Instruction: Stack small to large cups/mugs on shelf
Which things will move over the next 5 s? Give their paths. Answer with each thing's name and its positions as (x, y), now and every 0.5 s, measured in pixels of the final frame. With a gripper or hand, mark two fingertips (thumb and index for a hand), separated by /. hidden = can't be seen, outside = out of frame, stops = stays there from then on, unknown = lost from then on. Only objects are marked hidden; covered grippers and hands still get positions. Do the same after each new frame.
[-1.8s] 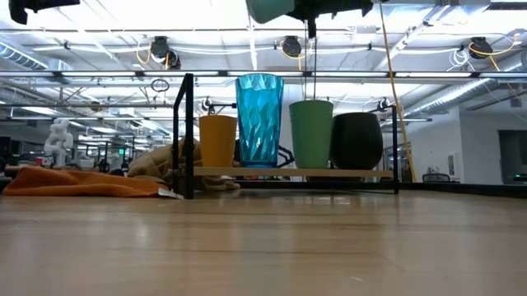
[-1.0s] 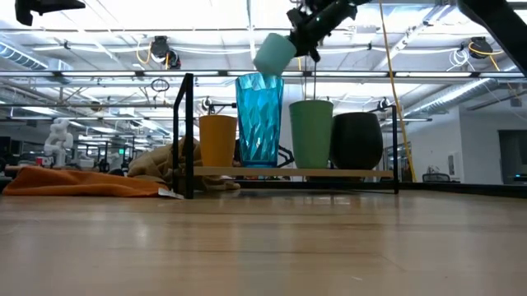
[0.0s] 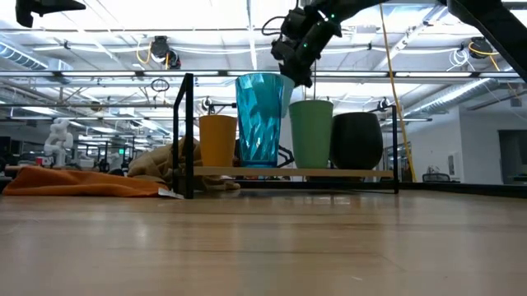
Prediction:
small pale teal cup: (274, 95) (276, 113) (275, 124) (276, 132) (277, 136) (275, 138) (274, 142) (274, 142) (268, 144) stops
robot's right gripper: (276, 95)/(276, 95) (276, 110)/(276, 110) (269, 120)/(269, 120) (273, 131)/(273, 131) (272, 131)/(272, 131) (274, 131)/(274, 132) (271, 130)/(272, 131) (270, 129)/(271, 131) (264, 125)/(266, 127) (261, 131)/(263, 132) (260, 106)/(264, 110)

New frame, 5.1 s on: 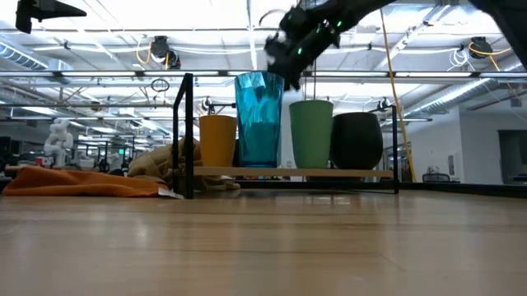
robot's left gripper: (85, 9)/outside outside outside outside outside outside outside outside outside outside outside
robot's right gripper: (258, 95)/(263, 100) outside outside outside outside outside outside outside outside outside outside

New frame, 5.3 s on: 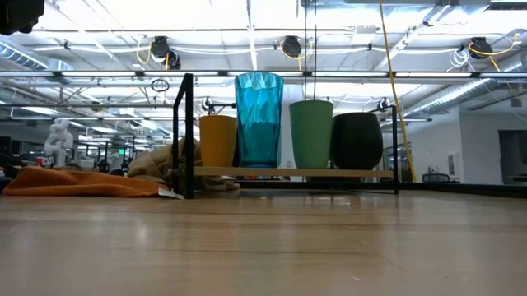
clear footed glass mug: hidden hidden (5, 76) (103, 60) (187, 44) (218, 32) (247, 19) (269, 5) hidden hidden hidden
robot's left gripper: outside outside outside (149, 33)/(149, 33) (184, 36)/(184, 36) (216, 27)/(216, 27) (231, 11)/(231, 11) outside outside outside outside
robot's right gripper: outside outside outside outside outside outside outside outside outside outside/(285, 2) outside/(268, 2)

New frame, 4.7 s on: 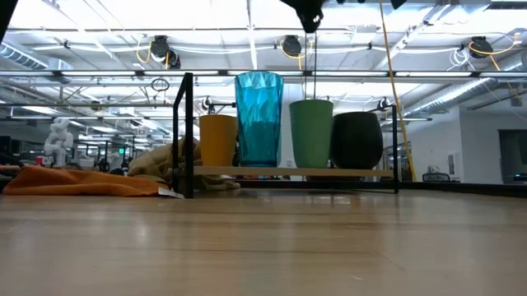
robot's right gripper: outside outside outside/(278, 5) outside outside outside outside outside outside outside outside

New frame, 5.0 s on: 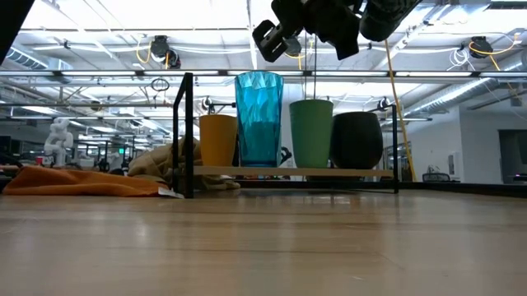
clear footed glass mug: hidden hidden hidden hidden hidden hidden hidden (294, 6) (292, 39) (305, 77) (305, 93)
robot's right gripper: outside outside outside outside outside outside outside (294, 8)/(294, 8) (295, 43)/(295, 43) (306, 81)/(306, 81) (296, 107)/(296, 107)

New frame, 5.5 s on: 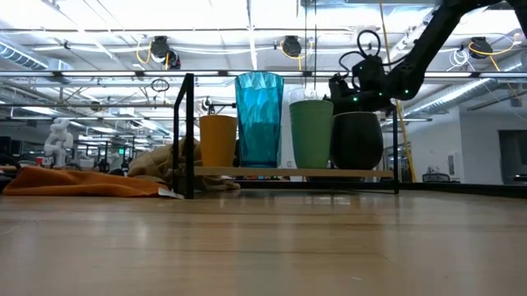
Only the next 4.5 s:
clear footed glass mug: (305, 109) (304, 105) (307, 82) (312, 85) (306, 103) (305, 106) (303, 110) hidden hidden hidden
human hand: outside outside outside outside outside outside (509, 3)/(507, 26) (501, 6)/(503, 41) stops
robot's right gripper: (301, 115)/(301, 115) (301, 106)/(301, 106) (301, 81)/(301, 81) (301, 90)/(301, 90) (293, 103)/(293, 103) (286, 100)/(286, 100) (285, 110)/(285, 110) (287, 113)/(287, 113) stops

